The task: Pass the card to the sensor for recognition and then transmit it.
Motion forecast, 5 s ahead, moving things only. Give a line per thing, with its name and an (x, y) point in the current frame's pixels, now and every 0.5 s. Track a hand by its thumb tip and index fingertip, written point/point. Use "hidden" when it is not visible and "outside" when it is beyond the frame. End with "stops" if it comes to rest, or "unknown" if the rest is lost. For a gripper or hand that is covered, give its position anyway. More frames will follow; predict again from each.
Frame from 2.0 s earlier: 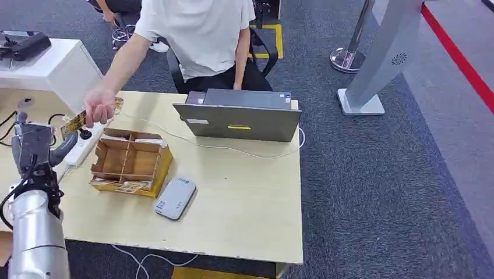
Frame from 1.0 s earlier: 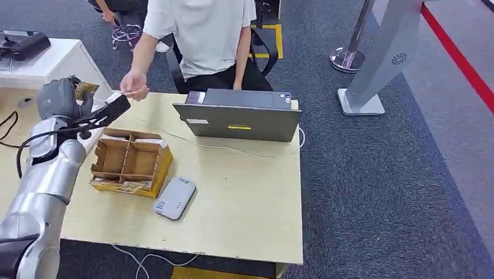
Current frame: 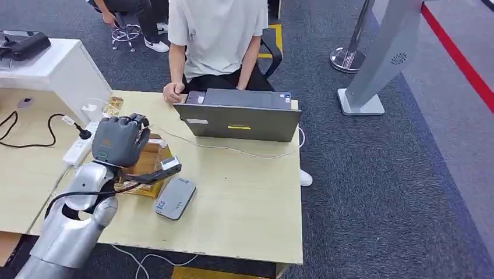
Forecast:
small yellow patterned card: hidden hidden hidden hidden hidden hidden (108, 98) (140, 106) stops
robot hand: (147, 130)/(145, 121) (165, 186)/(166, 178) (166, 205)/(168, 197) (175, 204)/(178, 194) (136, 153)/(136, 143) (94, 104)/(90, 92) (93, 114)/(90, 89) (121, 148)/(118, 102) (148, 197)/(157, 154) (147, 214)/(158, 170) (130, 207)/(134, 163)
human hand on the left: (176, 92)/(181, 100) (179, 92)/(186, 99) (179, 92)/(186, 99) (178, 93)/(185, 99) (137, 88)/(145, 102) (97, 85)/(105, 103) (107, 94)/(108, 103) (142, 102)/(141, 109) (174, 92)/(182, 99) (180, 92)/(187, 98) (180, 92)/(187, 98)

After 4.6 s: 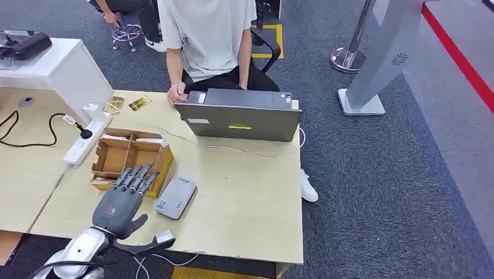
gold printed card in clear sleeve: hidden (133, 186) (133, 186) (133, 186) (129, 185) (129, 184) (142, 164) (127, 117) (124, 107) (131, 104) (137, 109)
robot hand: (146, 216)/(157, 172) (126, 205)/(128, 161) (124, 206)/(126, 163) (120, 200)/(121, 159) (120, 187)/(120, 177) (119, 186)/(120, 178) (126, 167)/(127, 158) (107, 123)/(110, 110) (108, 108)/(108, 96) (112, 116)/(111, 86) outside
human hand on the left: (181, 92)/(187, 99) (180, 92)/(188, 98) (178, 92)/(186, 99) (180, 92)/(188, 99) (179, 92)/(187, 98) (178, 92)/(187, 98) (179, 92)/(187, 98) (141, 99)/(149, 110) (118, 94)/(123, 107) (129, 100)/(126, 107) (140, 104)/(137, 111)

